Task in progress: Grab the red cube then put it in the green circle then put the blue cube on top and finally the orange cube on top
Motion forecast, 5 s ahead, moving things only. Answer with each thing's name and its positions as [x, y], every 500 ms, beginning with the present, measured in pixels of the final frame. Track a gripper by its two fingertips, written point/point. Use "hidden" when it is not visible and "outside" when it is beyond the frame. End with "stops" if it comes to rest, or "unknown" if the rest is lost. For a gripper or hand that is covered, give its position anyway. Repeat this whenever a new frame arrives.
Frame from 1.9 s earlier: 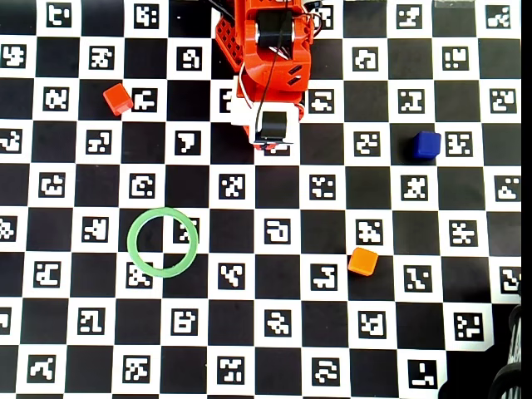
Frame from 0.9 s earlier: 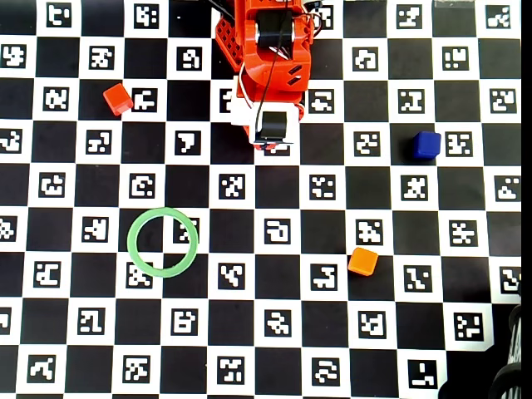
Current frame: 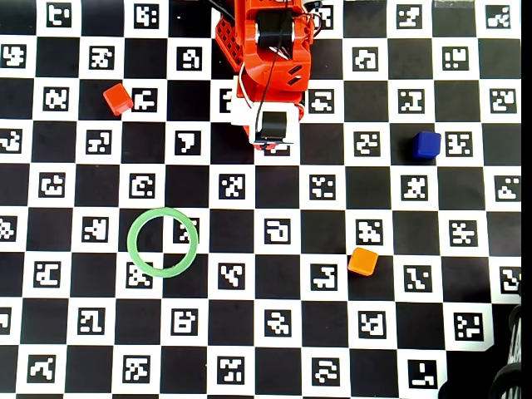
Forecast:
red robot gripper: [269, 148]/[262, 148] [269, 148]/[262, 148] [269, 147]/[262, 147] [268, 144]/[261, 144] [259, 144]/[255, 138] [227, 148]/[224, 131] [160, 140]/[153, 107] [119, 127]/[114, 86] [111, 125]/[108, 82] [113, 127]/[112, 83] [114, 130]/[113, 85]

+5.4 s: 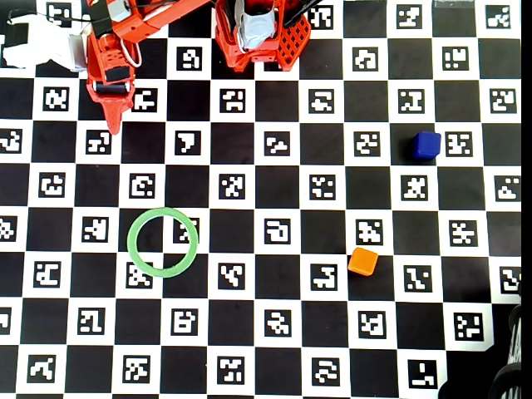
red robot gripper: [114, 133]/[113, 88] [113, 138]/[112, 91] [117, 138]/[113, 91] [125, 136]/[116, 90] [136, 133]/[120, 89] [141, 132]/[121, 89] [140, 133]/[120, 89] [139, 133]/[118, 90] [138, 133]/[118, 90] [133, 126]/[117, 90] [122, 113]/[111, 89]

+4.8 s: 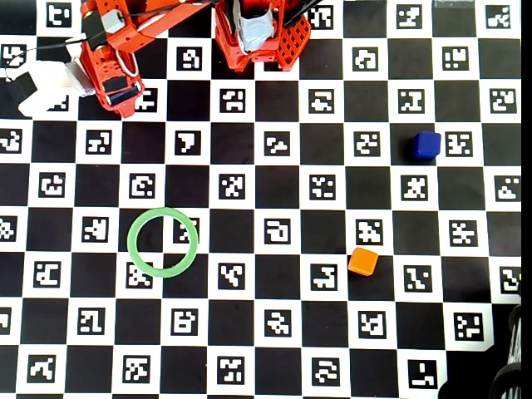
red robot gripper: [128, 115]/[117, 91] [112, 111]/[102, 87] [105, 122]/[98, 98] [125, 160]/[121, 135] [150, 204]/[148, 179] [157, 236]/[156, 211] [152, 253]/[152, 228] [154, 256]/[153, 231] [157, 256]/[156, 231] stops

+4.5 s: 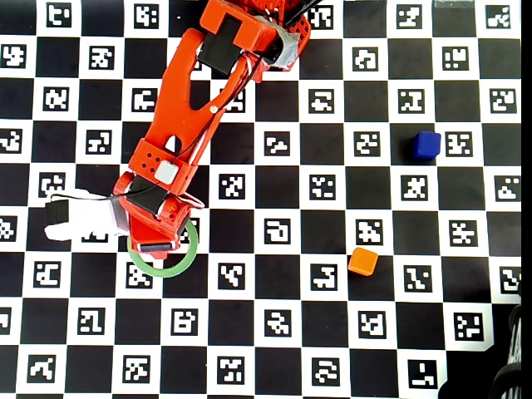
red robot gripper: [160, 256]/[158, 231] [160, 257]/[158, 231] [159, 258]/[158, 231] [159, 259]/[158, 231] [160, 259]/[158, 231] [160, 259]/[159, 231] [161, 259]/[160, 231] [161, 259]/[160, 230] [161, 259]/[160, 230] [163, 271]/[161, 229] [164, 271]/[162, 228]

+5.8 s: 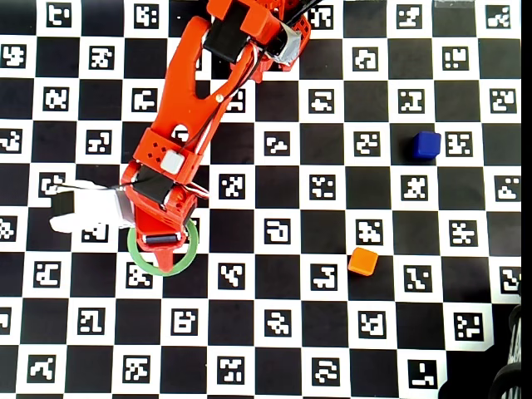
red robot gripper: [165, 270]/[163, 224] [158, 260]/[160, 214] [188, 252]/[193, 202] [282, 235]/[284, 183] [374, 200]/[374, 151] [440, 169]/[439, 123] [461, 161]/[458, 117] [455, 168]/[450, 124] [443, 174]/[437, 129] [437, 180]/[429, 135] [431, 178]/[426, 133]

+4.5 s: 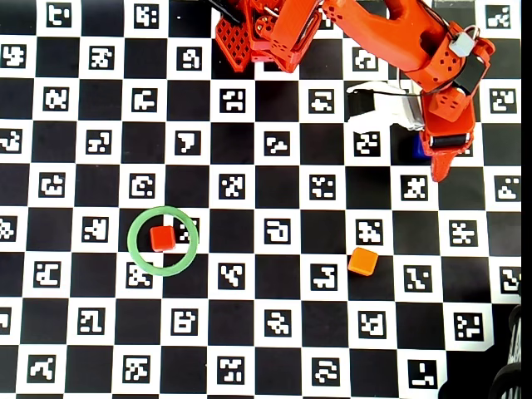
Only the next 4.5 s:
blue cube: [426, 145] [426, 145] [426, 145] [426, 145] [426, 144] [422, 142] [393, 147] hidden hidden hidden
red robot gripper: [437, 180]/[429, 135] [431, 178]/[426, 133] [426, 178]/[425, 132] [428, 177]/[426, 133] [429, 161]/[426, 133] [426, 160]/[423, 131] [402, 165]/[394, 136] [351, 190]/[343, 165] [285, 212]/[279, 185] [220, 233]/[216, 206]

